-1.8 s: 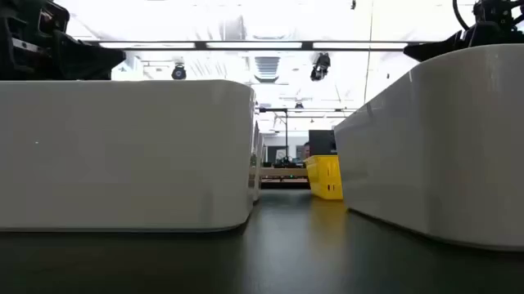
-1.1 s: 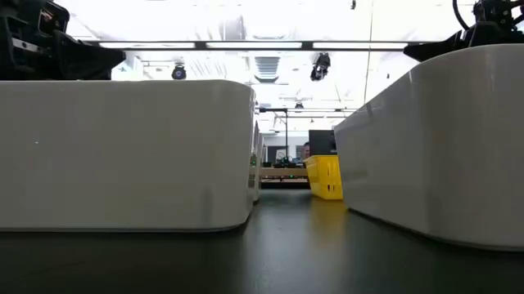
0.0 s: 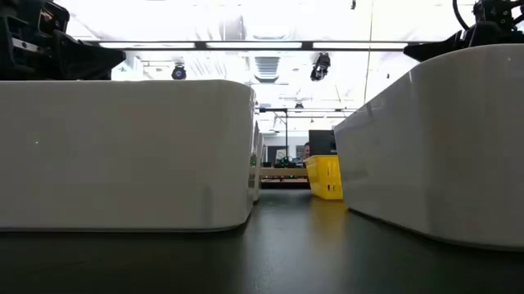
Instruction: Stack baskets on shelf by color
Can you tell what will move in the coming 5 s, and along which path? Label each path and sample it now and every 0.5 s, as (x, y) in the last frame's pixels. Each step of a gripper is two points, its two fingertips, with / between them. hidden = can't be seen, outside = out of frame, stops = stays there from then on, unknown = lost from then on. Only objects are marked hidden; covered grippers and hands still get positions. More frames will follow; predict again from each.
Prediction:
left gripper: (125, 56)/(122, 52) (125, 56)/(122, 52) (116, 37)/(112, 34) (102, 8)/(98, 6) outside outside outside outside outside outside outside
right gripper: (404, 51)/(406, 48) (404, 51)/(406, 48) (404, 49)/(407, 45) (407, 39)/(410, 35) (413, 14)/(417, 10) outside outside (268, 28)/(266, 24) (273, 65)/(260, 62) (272, 116)/(259, 105) (268, 149)/(260, 137)

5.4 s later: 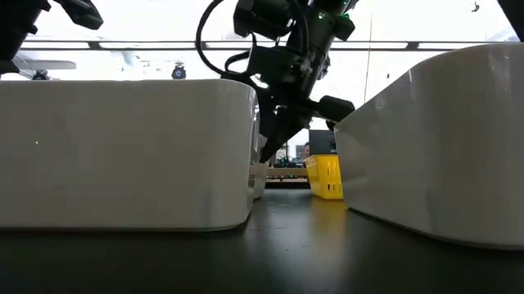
white plastic bin with handle slots: (207, 163) (215, 97) (266, 72) (276, 132) (268, 142) (267, 145) (264, 144) (256, 144) (248, 144) (239, 144) (239, 144)
right gripper: (262, 162)/(258, 155) (267, 99)/(265, 94) (282, 65)/(281, 61) (274, 123)/(273, 118) (263, 112)/(262, 107) (276, 92)/(275, 89) (293, 109)/(291, 107) (289, 127)/(288, 125) (283, 140)/(282, 137) (267, 127)/(265, 124) (250, 108)/(247, 106)

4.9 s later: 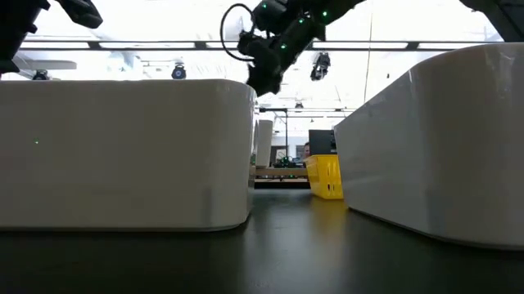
right gripper: (252, 100)/(250, 97) (247, 135)/(245, 133) (266, 141)/(264, 139) (277, 130)/(275, 127) (274, 142)/(272, 140) (279, 127)/(276, 124) (275, 85)/(272, 82) (289, 82)/(284, 76) (320, 110)/(312, 100) (309, 128)/(308, 123) (305, 158)/(322, 155)

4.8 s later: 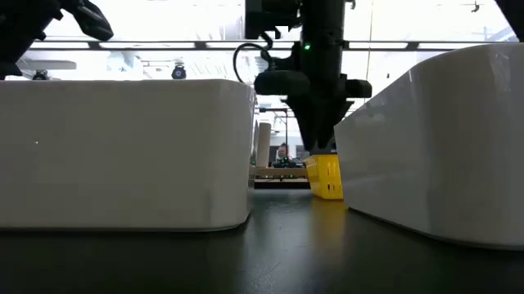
yellow plastic basket: (342, 176) (342, 176) (321, 176) (328, 111) (324, 110) (311, 141) (307, 149) (305, 151) stops
right gripper: (308, 150)/(323, 148) (300, 170)/(322, 166) (297, 180)/(303, 175) (334, 107)/(334, 101) (336, 109)/(335, 104) (316, 140)/(317, 135) (312, 138)/(311, 134) (311, 127)/(310, 123) (310, 117)/(308, 113) (312, 86)/(309, 82) (312, 70)/(309, 66)

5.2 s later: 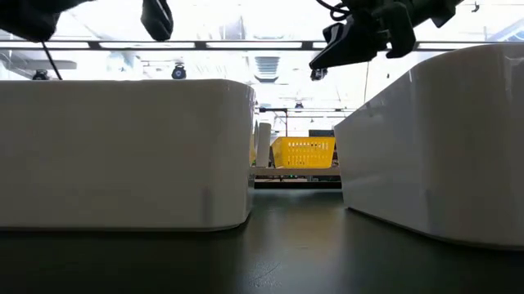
left gripper: outside outside (56, 131)/(39, 127) (31, 150)/(16, 142) (70, 129)/(59, 123) (137, 83)/(130, 80) (176, 42)/(170, 40) outside outside outside outside
right gripper: (312, 69)/(309, 65) (315, 74)/(312, 70) (320, 81)/(317, 78) (325, 86)/(322, 82) (331, 56)/(327, 52) (380, 34)/(370, 27) (446, 45)/(426, 33) outside outside (495, 100)/(477, 96) (489, 147)/(471, 143)

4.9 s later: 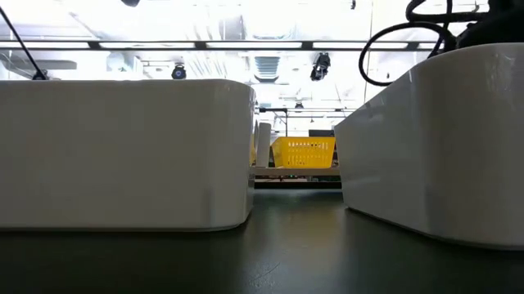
red plastic basket: hidden hidden hidden hidden (350, 32) (339, 68) (328, 104) (335, 126) (356, 139) (360, 145) (360, 149)
right gripper: (491, 143)/(471, 139) (482, 163)/(473, 159) (454, 135)/(450, 131) (413, 75)/(410, 70) (373, 15)/(371, 10) (355, 56)/(354, 51) (338, 96)/(337, 91) (344, 122)/(342, 118) (359, 135)/(358, 131) (363, 140)/(359, 136) (363, 143)/(356, 139)

